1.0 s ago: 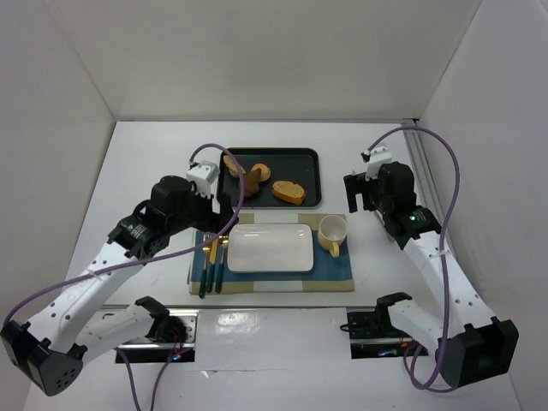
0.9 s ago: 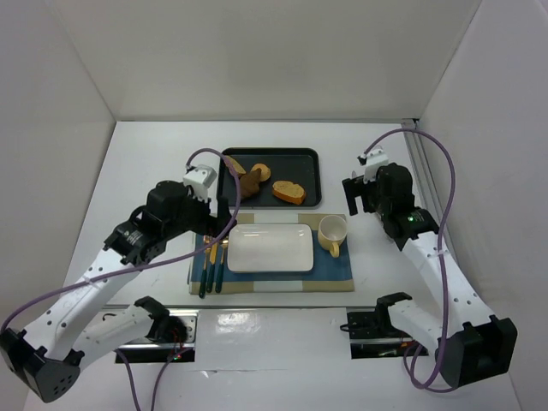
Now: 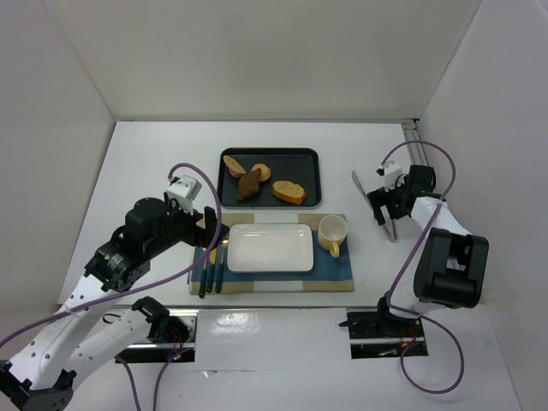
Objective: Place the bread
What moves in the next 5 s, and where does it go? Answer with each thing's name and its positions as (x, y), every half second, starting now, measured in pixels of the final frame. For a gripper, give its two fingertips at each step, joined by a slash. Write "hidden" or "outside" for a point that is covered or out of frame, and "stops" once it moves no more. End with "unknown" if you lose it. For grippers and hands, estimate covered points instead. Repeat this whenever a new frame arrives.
metal tongs: (376, 205) (376, 205) (376, 205) (378, 197) (360, 171) (315, 151) (301, 161) (305, 177) (302, 183) (290, 181) (291, 182)
robot's right gripper: (375, 216)/(399, 205) (374, 216)/(397, 206) (372, 217)/(393, 208) (381, 210)/(384, 209) (379, 166)/(383, 164) (318, 162)/(327, 151) (304, 174)/(314, 161) (309, 187)/(320, 174) (306, 194)/(316, 182) (296, 192)/(306, 180) (298, 189)/(301, 184)

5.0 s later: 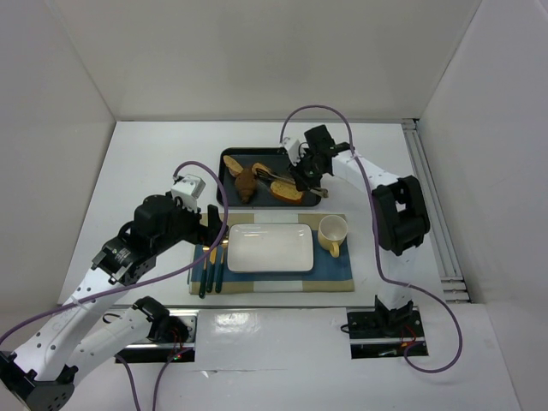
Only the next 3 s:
round bread bun: (261, 171) (259, 172) (264, 245) (267, 256) stops
metal tongs: (291, 182) (301, 187) (304, 245) (305, 252) (328, 238) (360, 219) (392, 199)
robot's right gripper: (298, 189)/(301, 184) (311, 193)/(315, 186) (316, 253)/(317, 245) (313, 261)/(315, 247) (312, 252)/(315, 235) (352, 197)/(366, 185) (389, 210)/(404, 208)

